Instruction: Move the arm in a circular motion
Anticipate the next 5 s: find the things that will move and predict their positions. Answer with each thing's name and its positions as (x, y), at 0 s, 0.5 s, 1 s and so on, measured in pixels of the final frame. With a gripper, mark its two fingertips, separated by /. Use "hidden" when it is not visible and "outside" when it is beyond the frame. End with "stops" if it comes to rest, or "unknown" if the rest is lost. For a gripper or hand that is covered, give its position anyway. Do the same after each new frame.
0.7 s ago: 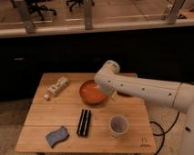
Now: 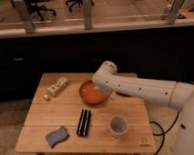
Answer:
robot's right gripper: (113, 101)/(95, 92) (110, 102)/(92, 94) (113, 102)/(95, 94) (109, 102)/(91, 95) (111, 102)/(93, 94) (110, 101)/(92, 95) (108, 101)/(90, 94) (107, 99)/(89, 93) (104, 99)/(86, 93) (103, 96)/(85, 91) (101, 95)/(84, 89)

